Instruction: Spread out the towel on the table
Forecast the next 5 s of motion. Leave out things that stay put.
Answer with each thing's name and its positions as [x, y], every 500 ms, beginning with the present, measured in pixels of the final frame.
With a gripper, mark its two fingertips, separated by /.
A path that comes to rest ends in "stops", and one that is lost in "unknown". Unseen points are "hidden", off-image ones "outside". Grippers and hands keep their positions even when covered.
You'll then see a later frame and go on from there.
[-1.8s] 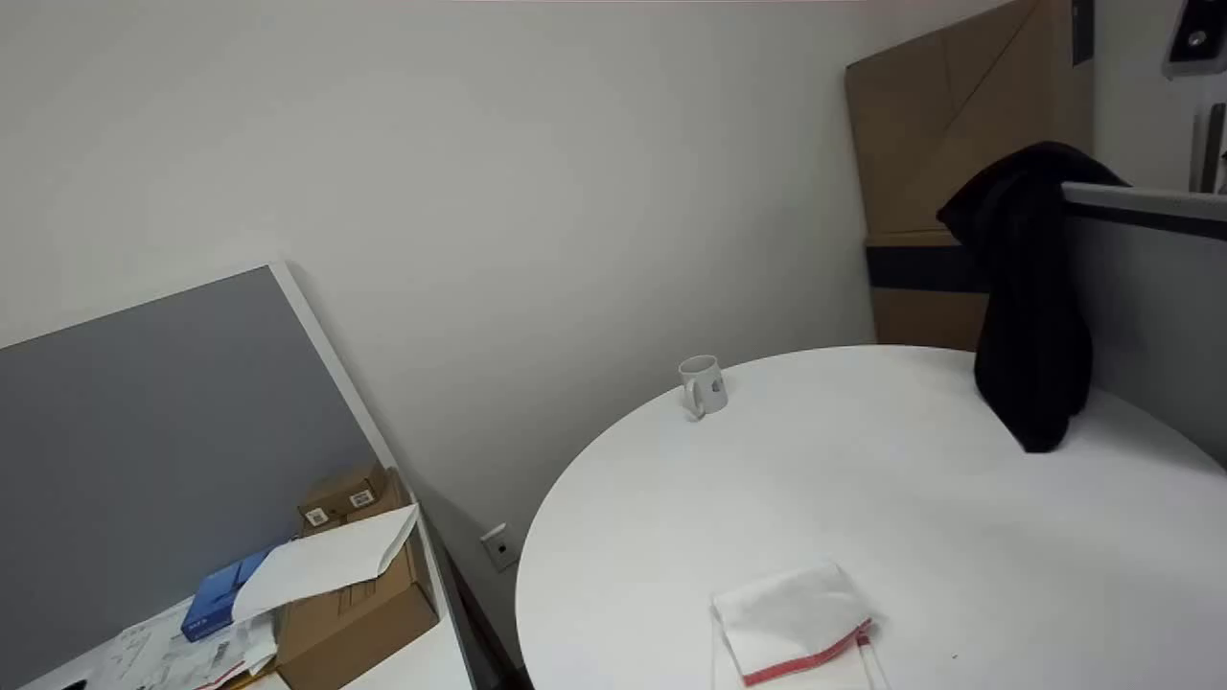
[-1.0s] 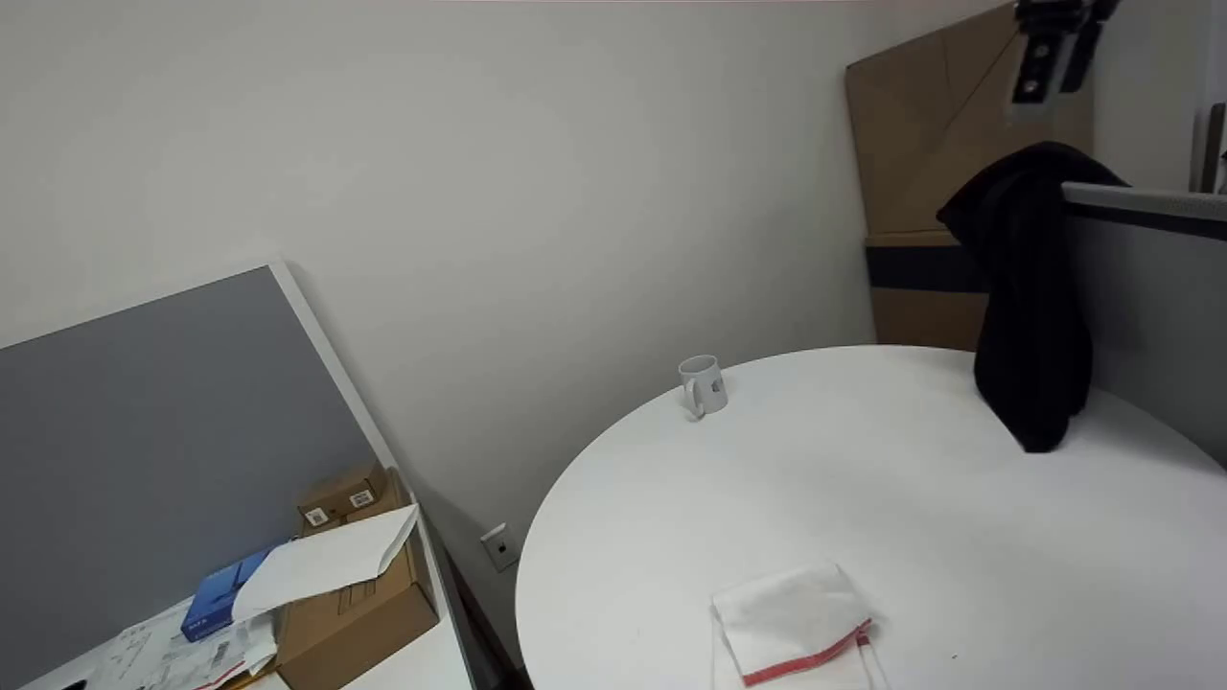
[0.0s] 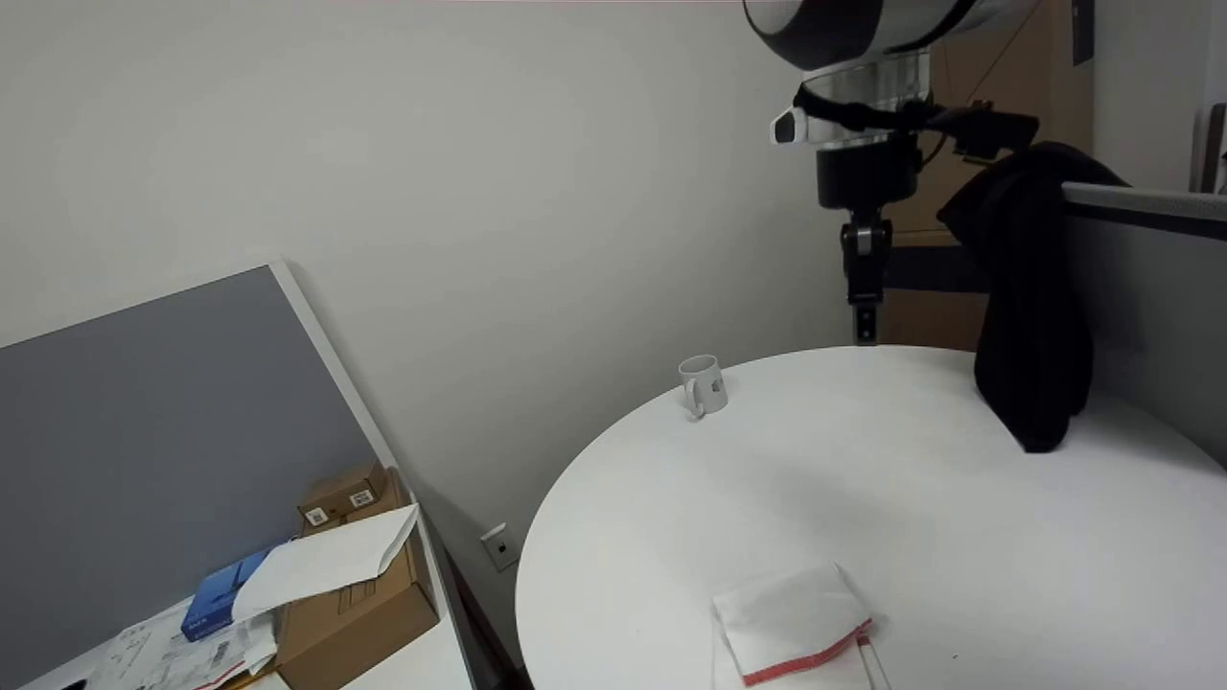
white towel with red stripes: [796, 638] [796, 638] [796, 638] [796, 638] [796, 638] [796, 638] [796, 638] [796, 632] [796, 571] [796, 482] [793, 397]
gripper: [869, 307]/[868, 342] [865, 399]/[862, 437] [888, 496]/[891, 544] [860, 542]/[861, 596] [820, 543]/[811, 593] [809, 560]/[791, 609] [815, 582]/[805, 609] [815, 596]/[813, 600] [808, 453]/[805, 455] [790, 265]/[787, 266] [761, 122]/[758, 123]

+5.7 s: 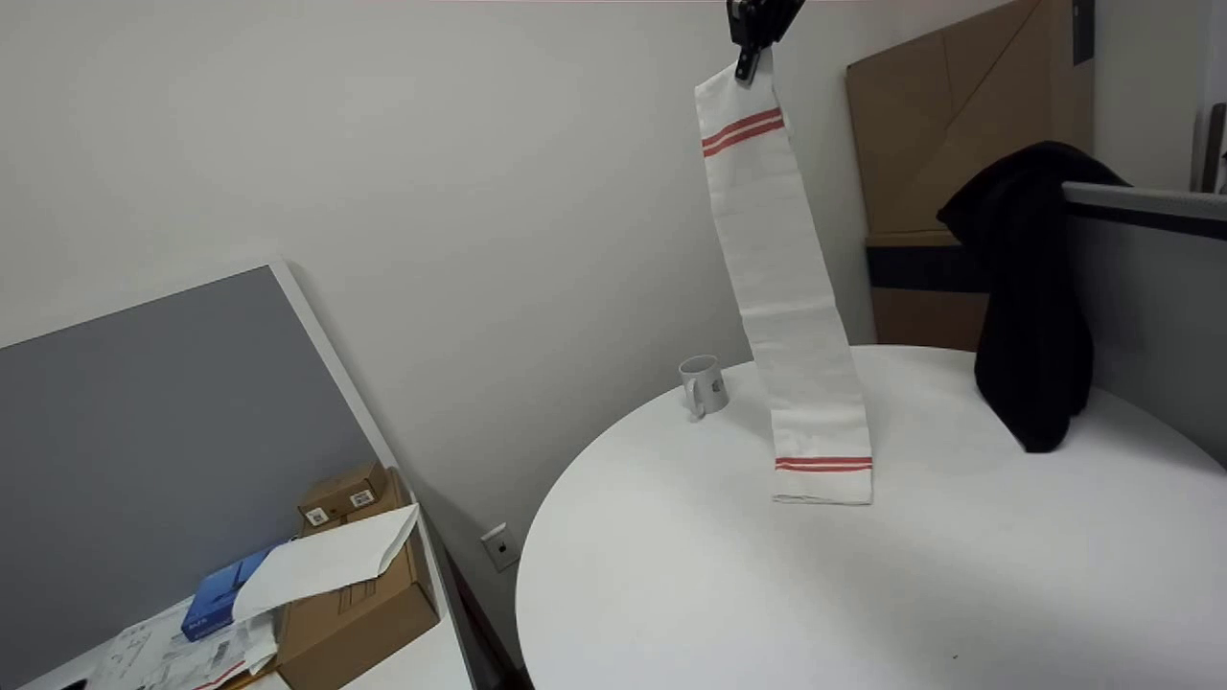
white towel with red stripes: [788, 286] [805, 245] [816, 209] [784, 207] [738, 264] [743, 344] [776, 437] [802, 486] [819, 539] [831, 577] [834, 583]
gripper: [749, 81]/[745, 82] [774, 46]/[771, 48] [793, 2]/[789, 4] [741, 22]/[738, 24] [676, 95]/[673, 96] [694, 189]/[692, 189] [736, 318]/[735, 319] [798, 427]/[797, 429] [846, 502]/[847, 505] [846, 502]/[857, 528] [830, 438]/[840, 472]

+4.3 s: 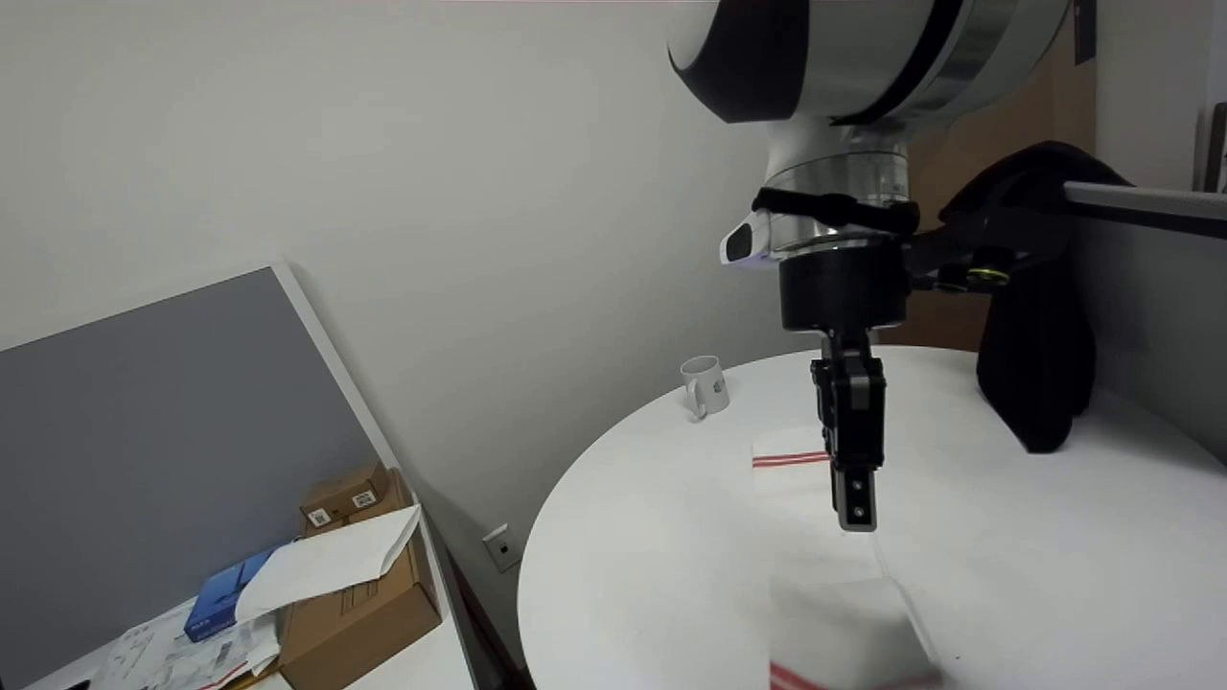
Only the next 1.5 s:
gripper: [848, 511]/[855, 528] [839, 471]/[855, 507] [816, 324]/[805, 348] [868, 237]/[830, 264]

